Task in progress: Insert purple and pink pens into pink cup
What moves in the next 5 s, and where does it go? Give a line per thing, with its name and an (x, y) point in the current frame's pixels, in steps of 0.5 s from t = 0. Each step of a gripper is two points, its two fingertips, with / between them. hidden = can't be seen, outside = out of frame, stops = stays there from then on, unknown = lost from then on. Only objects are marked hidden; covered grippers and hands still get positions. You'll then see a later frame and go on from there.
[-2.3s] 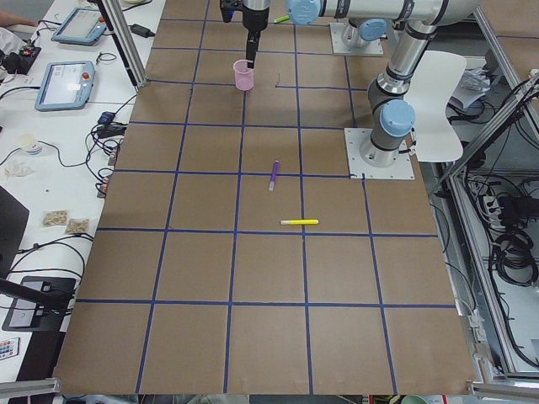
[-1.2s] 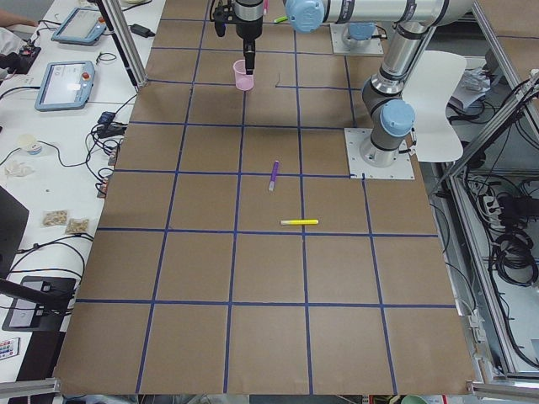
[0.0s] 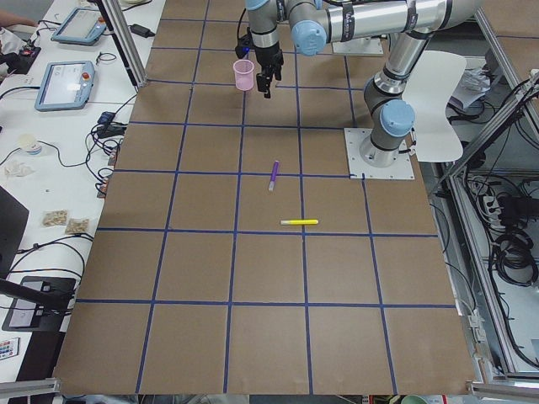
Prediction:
pink pen: hidden (265, 6) (265, 6) (265, 6) (265, 5) (266, 3) (266, 2) (266, 1) hidden (248, 10) (240, 29)
robot's left gripper: (269, 99)/(278, 82) (276, 117)/(291, 104) (275, 123)/(292, 110) (277, 134)/(297, 126) (274, 145)/(296, 141) (271, 151)/(293, 149) (269, 159)/(292, 156) (266, 157)/(287, 157) (271, 168)/(292, 166) (270, 162)/(289, 162) (271, 163)/(288, 163)
robot's right gripper: outside outside outside (270, 3)/(258, 2) (270, 4)/(260, 3) (268, 5)/(262, 5) (268, 4)/(265, 4) outside outside (252, 0)/outside (245, 22)/(242, 21)

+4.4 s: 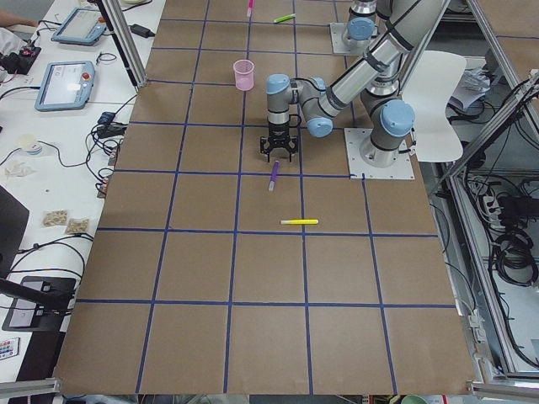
purple pen: (274, 176) (274, 176) (274, 176) (274, 176) (274, 176) (274, 176) (275, 176) (278, 177) (276, 176) (267, 156) (256, 118)
pink pen: (250, 5) (242, 25) (234, 44) (238, 54) (242, 65) (245, 75) stops
robot's left gripper: (270, 163)/(290, 162) (271, 163)/(288, 162) (271, 163)/(288, 163) (272, 164)/(287, 164) (272, 164)/(287, 164) (272, 165)/(287, 165) (273, 167)/(287, 167) (277, 168)/(284, 167) (278, 167)/(281, 167) (266, 158)/(270, 158) (252, 117)/(256, 118)
robot's right gripper: outside (248, 16)/(244, 16) (238, 36)/(235, 35) (246, 42)/(242, 41) (249, 45)/(241, 44) (252, 37)/(233, 33) (244, 5)/outside outside outside outside outside

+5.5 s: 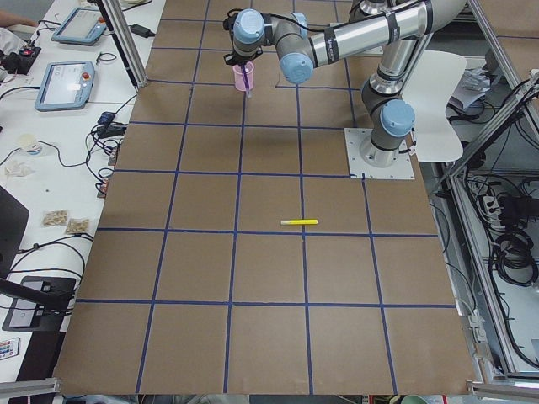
purple pen: (246, 81) (244, 71) (241, 60) (240, 58) (241, 62) (241, 65) (242, 69) stops
robot's left gripper: (239, 67)/(243, 65) (235, 35)/(240, 34) (234, 39)/(238, 39) (233, 40)/(237, 39) (232, 45)/(236, 45) (231, 49)/(238, 48) (222, 48)/(243, 44) (206, 31)/(226, 20) (208, 41)/(225, 23) (231, 61)/(241, 42) (242, 70)/(247, 53)

